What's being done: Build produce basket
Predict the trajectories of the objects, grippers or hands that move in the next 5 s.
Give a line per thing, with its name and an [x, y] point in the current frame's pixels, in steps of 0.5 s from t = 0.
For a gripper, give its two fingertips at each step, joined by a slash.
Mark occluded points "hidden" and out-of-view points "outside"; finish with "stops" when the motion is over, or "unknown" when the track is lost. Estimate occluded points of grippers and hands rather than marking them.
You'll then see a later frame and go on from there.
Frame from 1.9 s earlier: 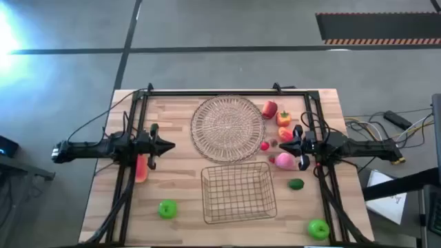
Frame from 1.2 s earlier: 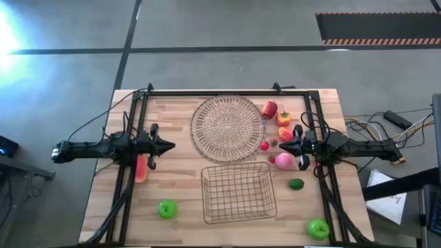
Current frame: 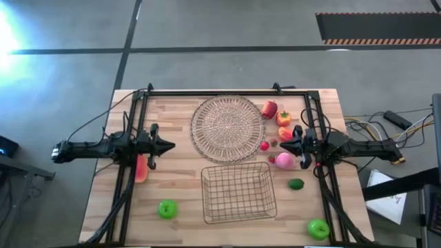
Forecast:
rectangular wire basket: [238, 192] [238, 192] [238, 192] [238, 192] [238, 192] [238, 190] [236, 179] [230, 147] [228, 121] stops
robot's right gripper: [278, 146]/[278, 146] [283, 135]/[283, 135] [261, 140]/[261, 140] [251, 165]/[250, 159] [239, 182]/[239, 170] [228, 171]/[228, 162] [229, 158]/[229, 157] [234, 115]/[234, 115] [235, 97]/[235, 97] [235, 100]/[236, 100] [233, 94]/[235, 90]

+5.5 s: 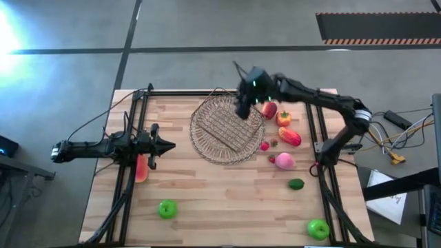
robot's left gripper: [176, 146]/[176, 146] [176, 146]/[176, 146] [176, 145]/[176, 146] [167, 136]/[167, 137] [177, 142]/[177, 142] [186, 158]/[186, 159] [163, 175]/[164, 176] [142, 181]/[150, 184] [132, 179]/[142, 182] [134, 175]/[144, 177] [135, 176]/[144, 178]
robot's right gripper: [234, 104]/[236, 100] [241, 167]/[240, 161] [239, 190]/[238, 185] [231, 195]/[230, 189] [232, 194]/[231, 188] stops

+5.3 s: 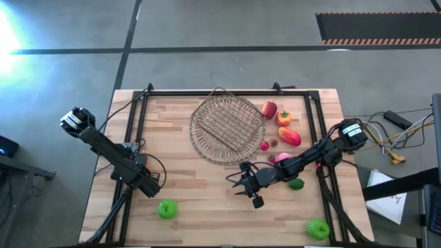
watermelon slice: [144, 168] [149, 167] [178, 163] [213, 125] [220, 106] [219, 110] [218, 113] stops
robot's left gripper: [137, 177]/[142, 178] [142, 179]/[146, 180] [170, 170]/[173, 173] [212, 122]/[214, 125] [207, 112]/[211, 116] [207, 114]/[210, 118] [207, 116]/[211, 119] [206, 114]/[212, 120] [203, 113]/[209, 119] [184, 150]/[189, 159] [149, 206]/[154, 214]
robot's right gripper: [234, 193]/[233, 188] [239, 193]/[237, 187] [248, 195]/[247, 190] [253, 192]/[252, 186] [252, 192]/[251, 187] [252, 193]/[251, 187] [252, 193]/[251, 187] [252, 193]/[251, 187] [253, 190]/[252, 185] [251, 188]/[251, 183] [246, 187]/[246, 181]

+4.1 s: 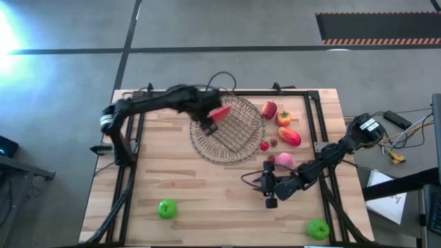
green apple: [167, 209] [167, 209] [167, 209] [178, 202] [188, 197] [193, 195] [194, 191] [194, 189] [199, 188] [197, 187] [198, 184]
robot's left gripper: [201, 116]/[206, 123] [177, 164]/[181, 173] [149, 212]/[154, 220] [161, 202]/[166, 210] [177, 198]/[181, 206] [186, 196]/[190, 204] [188, 192]/[191, 201] [187, 189]/[191, 198] [188, 187]/[192, 196] [192, 185]/[195, 193] [187, 186]/[190, 194]
robot's right gripper: [253, 188]/[252, 183] [251, 188]/[251, 183] [245, 186]/[245, 180] [242, 179]/[243, 173] [240, 183]/[239, 175] [219, 198]/[216, 183] [200, 198]/[196, 182] [201, 196]/[198, 180] [201, 198]/[199, 182] [197, 197]/[195, 181] [198, 193]/[196, 179]

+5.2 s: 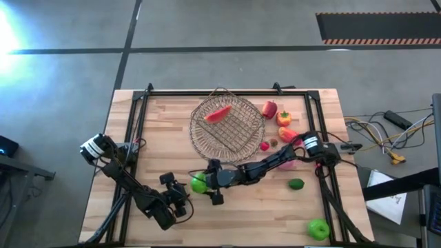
green apple: [201, 183] [216, 156] [226, 117] [227, 122] [229, 123] [230, 122] [231, 122] [231, 125] [232, 135] [237, 133] [237, 130]
robot's right gripper: [200, 190]/[200, 175] [216, 161]/[218, 146] [227, 124]/[230, 111] [229, 129]/[232, 117] [231, 129]/[235, 116] [235, 128]/[239, 114] [235, 124]/[237, 110] [229, 125]/[231, 115] [227, 133]/[226, 124] [228, 131]/[229, 122] [239, 130]/[239, 121]

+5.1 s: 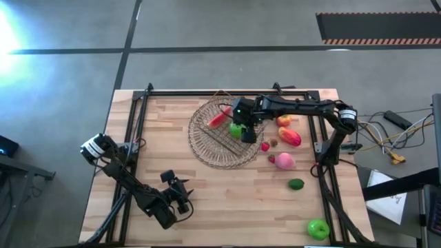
rectangular wire basket: [229, 124] [229, 124] [227, 123] [226, 122] [223, 119] stops
green apple: [237, 130] [238, 130] [236, 128] [235, 127] [229, 120] [225, 116] stops
robot's right gripper: [242, 130]/[243, 121] [240, 130]/[240, 124] [239, 126]/[239, 125] [238, 122]/[238, 122] [229, 115]/[229, 115] [228, 113]/[228, 113] [226, 112]/[226, 112] [227, 113]/[227, 113] [226, 112]/[228, 107] [239, 120]/[240, 115] [258, 158]/[259, 155]

